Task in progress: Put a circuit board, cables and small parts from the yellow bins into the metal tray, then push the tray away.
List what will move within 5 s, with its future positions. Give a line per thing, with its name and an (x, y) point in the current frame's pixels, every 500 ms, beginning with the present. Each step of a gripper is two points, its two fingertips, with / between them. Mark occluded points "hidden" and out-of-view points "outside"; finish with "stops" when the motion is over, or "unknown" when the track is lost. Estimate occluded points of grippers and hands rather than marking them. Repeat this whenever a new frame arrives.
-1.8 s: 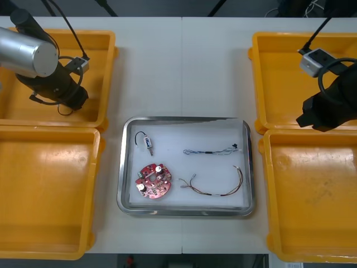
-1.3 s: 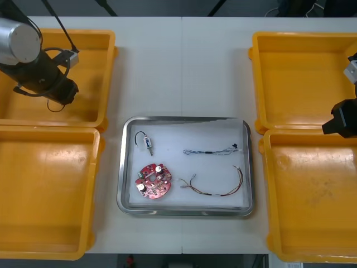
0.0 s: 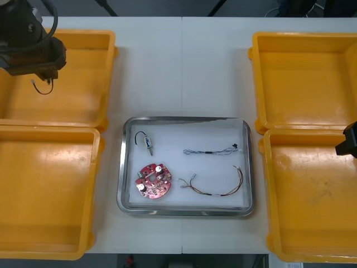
small copper-colored part with black wire: (47, 79) (91, 81) (131, 104) (150, 127) (160, 143) (164, 147) stops
robot's left gripper: (55, 78)/(49, 79) (93, 79)/(88, 81) (136, 97)/(131, 100) (148, 129)/(143, 132) (162, 139)/(157, 141) (167, 145)/(163, 147) (167, 146)/(161, 149) (170, 145)/(160, 149) (176, 134)/(163, 139) (129, 109)/(113, 116) (69, 108)/(48, 110)
robot's right gripper: (337, 152)/outside (337, 152)/outside (337, 153)/outside (337, 153)/outside (337, 153)/outside (337, 153)/outside (337, 153)/outside (337, 153)/outside (337, 153)/outside (337, 154)/outside (304, 155)/(324, 151)

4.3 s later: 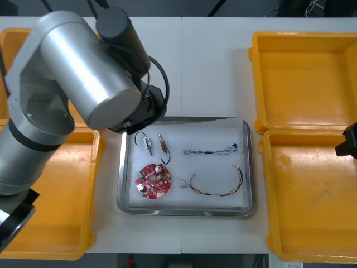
small copper-colored part with black wire: (164, 148) (164, 148) (164, 148) (164, 148) (164, 148) (164, 148) (164, 148) (164, 148) (164, 148) (165, 142) (166, 129)
metal tray with white liner: (186, 166) (186, 166) (186, 166) (186, 166) (186, 166) (186, 166) (186, 166) (186, 166) (186, 166) (186, 159) (187, 145)
round red circuit board: (153, 181) (153, 181) (153, 181) (153, 181) (153, 181) (153, 181) (153, 181) (153, 181) (153, 181) (154, 175) (156, 161)
small silver part with black wire: (146, 142) (146, 142) (146, 142) (146, 142) (146, 142) (146, 142) (146, 142) (146, 142) (146, 142) (147, 136) (148, 124)
thin blue-gray cable: (212, 151) (212, 151) (212, 151) (212, 151) hidden hidden hidden (212, 151) (212, 151) (212, 145) (213, 132)
curved multicolored cable: (214, 185) (214, 185) (214, 185) (214, 185) (214, 185) (214, 185) (214, 185) (214, 185) (214, 185) (214, 179) (215, 165)
robot's left gripper: (152, 116)/(137, 122) (93, 106)/(74, 110) (35, 124)/(12, 129) (33, 136)/(11, 139) (31, 142)/(9, 144) (32, 139)/(11, 143) (35, 142)/(14, 144) stops
robot's right gripper: (337, 153)/outside (322, 156)/(343, 155) (280, 162)/(297, 152) (239, 178)/(251, 163) (206, 194)/(209, 174) (196, 203)/(195, 182) (189, 214)/(190, 194) (190, 220)/(192, 200) (190, 223)/(191, 204) (189, 216)/(189, 208) (192, 193)/(192, 187)

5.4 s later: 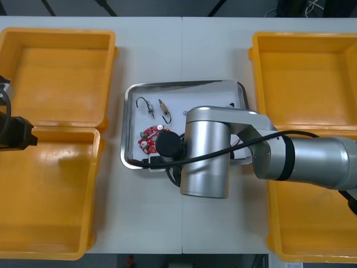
small copper-colored part with black wire: (165, 110) (168, 85) (166, 67) (164, 50) (162, 38) stops
metal tray with white liner: (187, 124) (187, 98) (184, 80) (182, 61) (180, 49) stops
round red circuit board: (155, 140) (157, 111) (155, 92) (153, 73) (152, 60) stops
small silver part with black wire: (148, 106) (152, 80) (150, 63) (149, 45) (148, 33) stops
thin blue-gray cable: (210, 112) hidden hidden hidden (202, 43) stops
curved multicolored cable: (214, 142) (215, 116) hidden hidden hidden hidden hidden (202, 66) stops
robot's right gripper: (193, 168)/(192, 162) (192, 138)/(192, 133) (186, 113)/(186, 108) (184, 93)/(184, 88) (178, 82)/(178, 78) (177, 83)/(178, 74) (178, 98)/(178, 80) (201, 100)/(204, 82) (242, 87)/(256, 74) (293, 83)/(311, 76) (339, 105)/outside

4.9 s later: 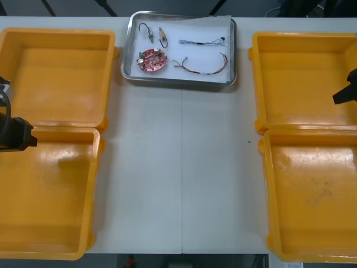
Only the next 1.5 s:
robot's right gripper: (333, 101)/(352, 100) (346, 125)/outside (347, 142)/outside (346, 148)/outside

